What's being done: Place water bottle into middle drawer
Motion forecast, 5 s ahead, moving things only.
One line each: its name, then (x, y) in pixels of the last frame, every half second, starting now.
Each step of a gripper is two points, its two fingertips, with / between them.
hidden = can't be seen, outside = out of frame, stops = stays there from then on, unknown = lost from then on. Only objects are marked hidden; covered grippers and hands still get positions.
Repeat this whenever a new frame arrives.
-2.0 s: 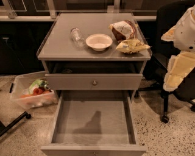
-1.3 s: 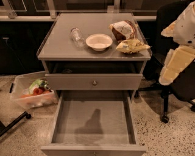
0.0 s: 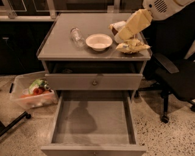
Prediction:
robot gripper with yellow fingers: (117, 40)/(132, 17) (104, 39)/(119, 19) (73, 39)/(88, 20) (49, 38)/(65, 20) (42, 36)/(57, 19) (48, 37)/(62, 21) (57, 41)/(69, 27) (65, 42)/(75, 30) (67, 41)/(78, 30) (67, 39)/(77, 28) (65, 38)/(76, 28)

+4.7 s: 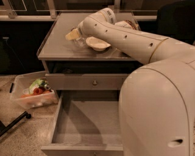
clear plastic water bottle: (78, 37) (78, 37) (78, 37) (78, 37) (77, 37) (74, 37) (71, 37) (70, 37) (73, 32) (77, 28) (78, 29)
robot gripper with yellow fingers: (66, 38)/(77, 27) (64, 38)/(76, 28) (61, 39)/(75, 28) (59, 40)/(74, 29) (57, 41)/(76, 30) (60, 40)/(75, 32) (64, 40)/(74, 33) (65, 40)/(73, 34) (67, 35)/(75, 30) (71, 32)/(79, 25) (72, 34)/(80, 27)

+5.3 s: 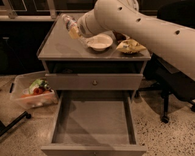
clear plastic water bottle: (77, 31) (76, 41) (76, 67) (79, 83) (80, 90) (85, 103) (90, 116) (90, 123) (90, 129) (92, 128) (94, 126)
robot gripper with yellow fingers: (72, 36)/(80, 29) (71, 47)/(79, 39) (73, 73)/(80, 65) (76, 89)/(82, 79) (78, 96)/(83, 87) (83, 108)/(87, 100) (88, 121)/(92, 114) (88, 127)/(92, 120) (88, 133)/(93, 126) (89, 133)/(94, 126) (90, 132)/(97, 123)

